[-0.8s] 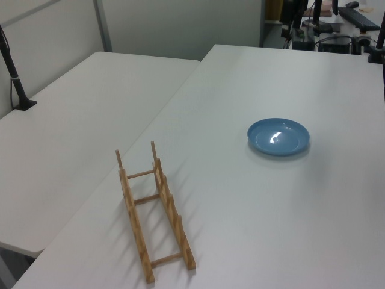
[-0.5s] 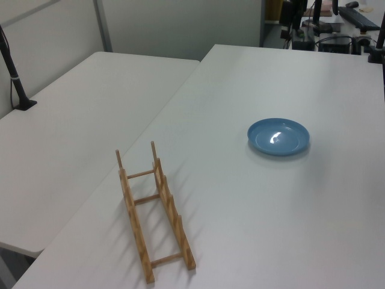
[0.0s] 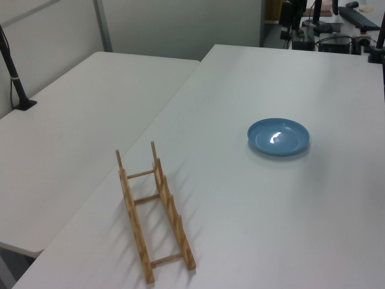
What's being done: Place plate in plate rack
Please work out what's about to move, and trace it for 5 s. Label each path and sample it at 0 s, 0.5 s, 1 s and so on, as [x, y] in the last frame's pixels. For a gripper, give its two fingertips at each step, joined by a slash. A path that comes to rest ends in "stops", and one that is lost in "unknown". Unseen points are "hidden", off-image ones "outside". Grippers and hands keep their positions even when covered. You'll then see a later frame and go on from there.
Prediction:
blue plate: [279, 137] [279, 137] [279, 137] [279, 137] [278, 137] [278, 136] [270, 124] [248, 93] [222, 76] [195, 92] [170, 137]
gripper: [294, 30]/[284, 40] [305, 37]/[309, 47] [298, 70]/[300, 81] [288, 98]/[287, 110] [286, 112]/[283, 123] [285, 121]/[284, 122] [277, 110]/[276, 111] [262, 71]/[262, 71] [240, 50]/[240, 51] [224, 58]/[224, 59] [204, 113]/[203, 114]

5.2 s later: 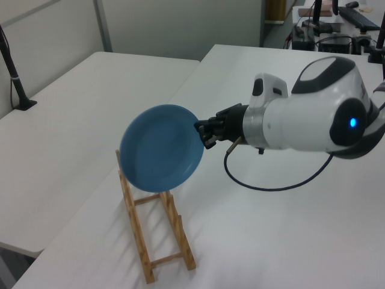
blue plate: [161, 148] [157, 152] [160, 168] [159, 179] [158, 187] [157, 199] [156, 208] stops
gripper: [199, 125]/[198, 126] [201, 139]/[199, 139] [203, 156]/[201, 156] [201, 167]/[200, 167] [198, 174]/[196, 174] [199, 178]/[195, 180] [209, 163]/[182, 177] [235, 115]/[201, 121] [279, 53]/[247, 63] [302, 24]/[277, 36] [311, 20]/[297, 31]

